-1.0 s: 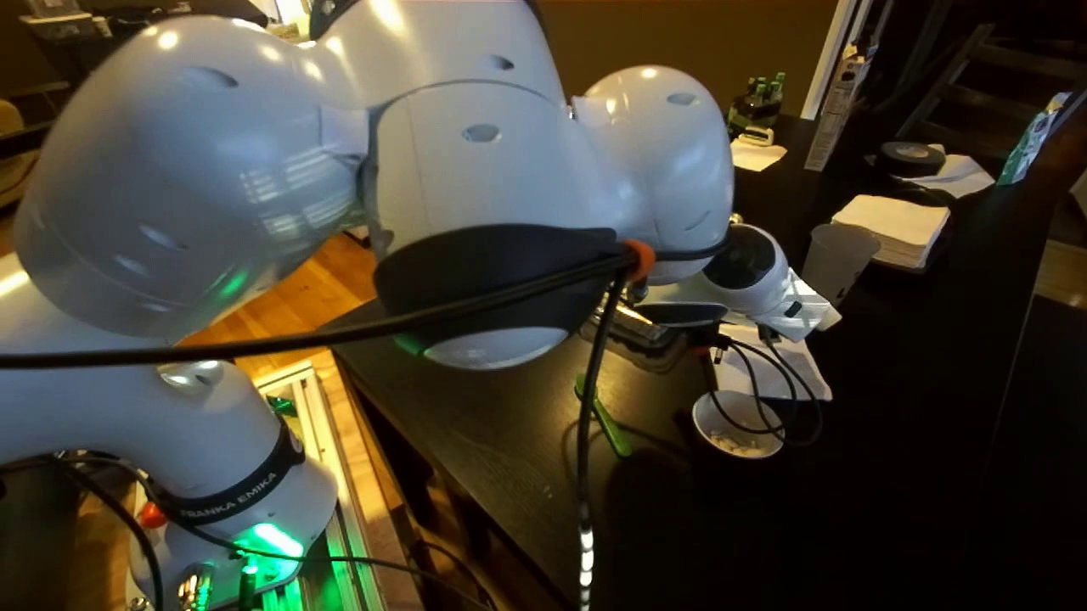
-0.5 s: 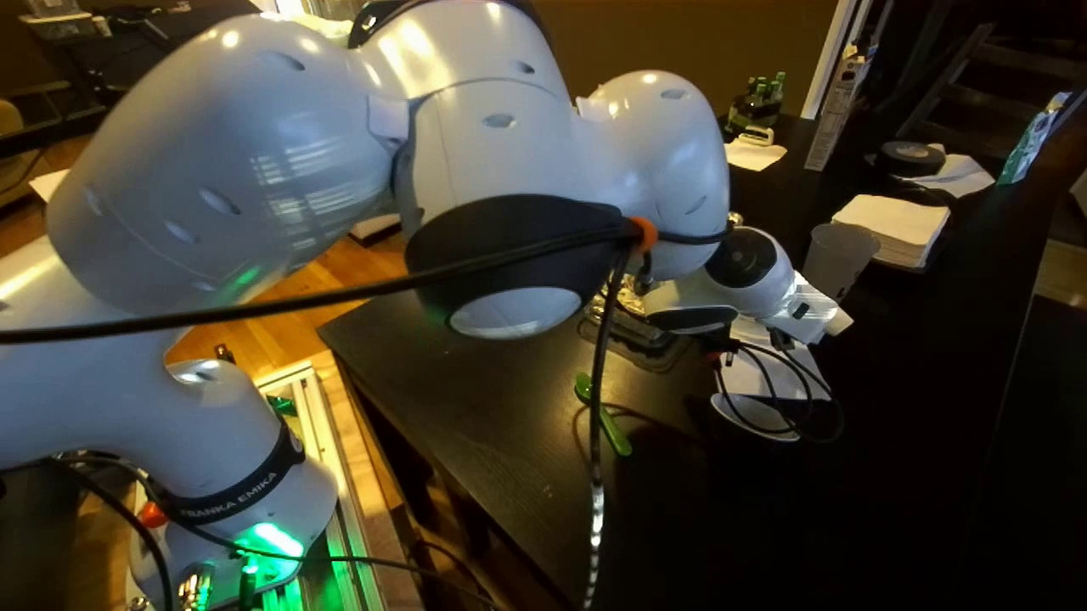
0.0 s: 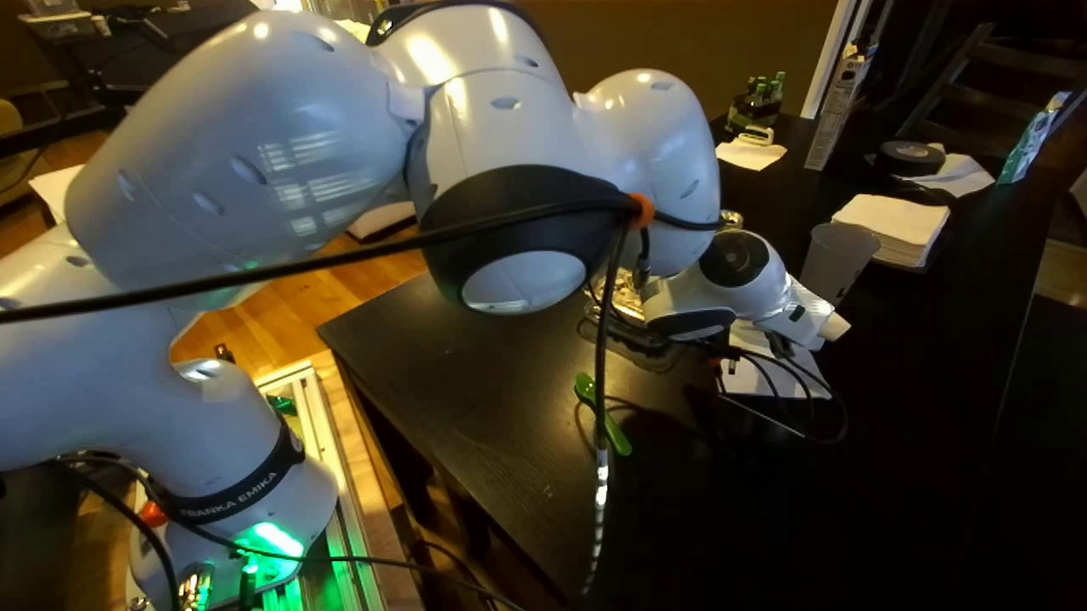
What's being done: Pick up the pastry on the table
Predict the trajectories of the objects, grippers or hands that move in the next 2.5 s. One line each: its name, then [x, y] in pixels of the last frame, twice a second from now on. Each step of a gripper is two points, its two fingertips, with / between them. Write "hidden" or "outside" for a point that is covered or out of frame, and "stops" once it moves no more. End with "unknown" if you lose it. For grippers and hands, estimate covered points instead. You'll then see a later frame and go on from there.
gripper: [779, 326]/[779, 326] [783, 335]/[781, 327] [806, 331]/[791, 298] [824, 321]/[796, 279] [808, 310]/[776, 273] [742, 309]/[712, 276]

